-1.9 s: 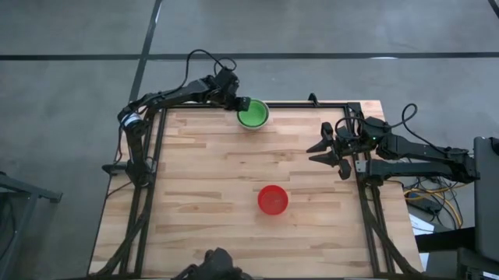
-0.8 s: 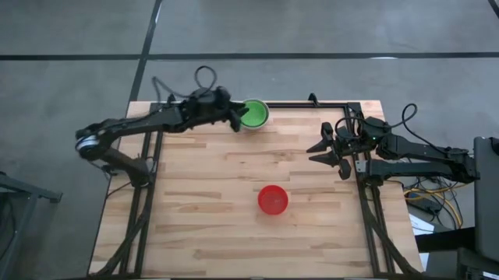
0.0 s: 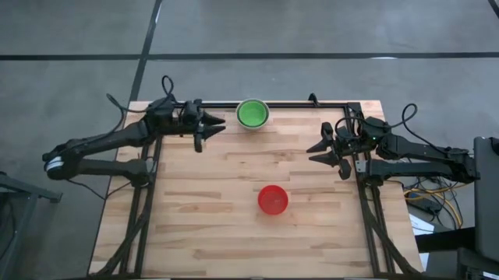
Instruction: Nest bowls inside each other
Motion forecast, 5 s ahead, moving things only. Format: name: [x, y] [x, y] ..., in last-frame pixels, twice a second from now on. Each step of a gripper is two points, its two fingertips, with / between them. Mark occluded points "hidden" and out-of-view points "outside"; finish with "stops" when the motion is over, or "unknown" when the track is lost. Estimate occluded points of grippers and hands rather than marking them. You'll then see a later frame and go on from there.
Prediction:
robot's right gripper: [309, 158]/[307, 152] [309, 158]/[307, 152] [309, 158]/[307, 152] [310, 158]/[307, 152] [310, 157]/[307, 152] [295, 166]/[294, 163] [290, 176]/[291, 173] [284, 182]/[285, 179] [287, 186]/[289, 182] [283, 186]/[286, 181] [283, 190]/[287, 186]

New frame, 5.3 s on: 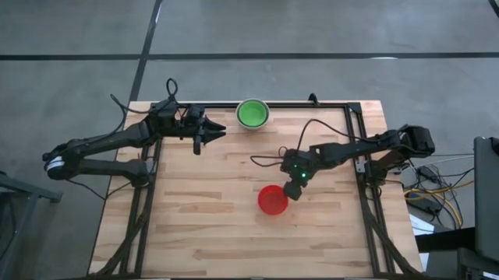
robot's right gripper: [284, 196]/[287, 192] [284, 198]/[287, 194] [286, 200]/[289, 196] [286, 203]/[289, 200] [284, 202]/[286, 200] [286, 201]/[286, 201] [286, 201]/[286, 201] [282, 200]/[282, 200] [279, 202]/[280, 200] [278, 213]/[279, 211] [280, 210]/[282, 208]

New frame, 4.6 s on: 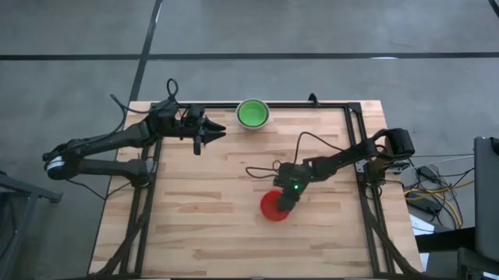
red bowl: [275, 205] [282, 205] [285, 203] [287, 202] [288, 201] [288, 201] [288, 201] [286, 198] [285, 195] [281, 184] [274, 164]
robot's right gripper: [278, 213]/[279, 211] [281, 210]/[283, 207] [285, 201]/[287, 198] [289, 193]/[292, 190] [294, 192]/[297, 189] [295, 193]/[299, 190] [295, 194]/[298, 191] [294, 200]/[295, 199] [292, 197]/[292, 197] [284, 178]/[284, 178] [277, 161]/[277, 161]

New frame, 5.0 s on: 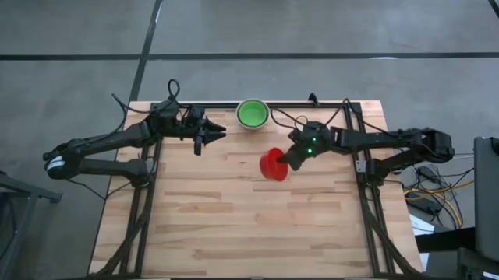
red bowl: [274, 164] [264, 149] [260, 129] [263, 115] [258, 110] [253, 106] [253, 108] [253, 110] [253, 111] [253, 109] [252, 105]
robot's right gripper: [277, 161]/[277, 161] [268, 147]/[268, 147] [266, 124]/[266, 124] [267, 113]/[267, 113] [258, 106]/[258, 106] [260, 104]/[260, 104] [261, 108]/[261, 108] [260, 108]/[260, 108] [260, 108]/[261, 107] [260, 107]/[261, 106] [258, 101]/[259, 101]

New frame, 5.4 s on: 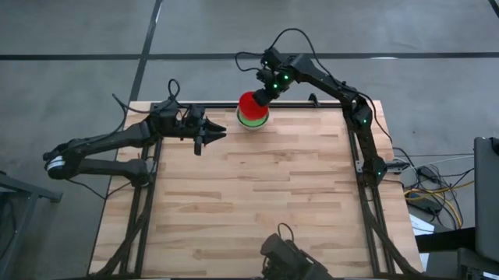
red bowl: [253, 106] [251, 104] [251, 105] [256, 111] [259, 115] [257, 113] stops

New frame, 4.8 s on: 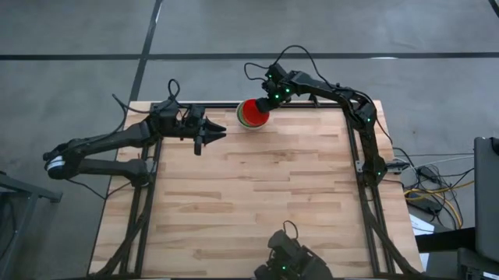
robot's right gripper: [261, 111]/[261, 111] [260, 110]/[262, 109] [260, 108]/[262, 107] [259, 107]/[262, 105] [262, 103]/[265, 101] [264, 105]/[267, 103] [263, 106]/[267, 104] [265, 108]/[268, 106] [263, 102]/[264, 101] [263, 101]/[263, 101] [262, 108]/[262, 108]

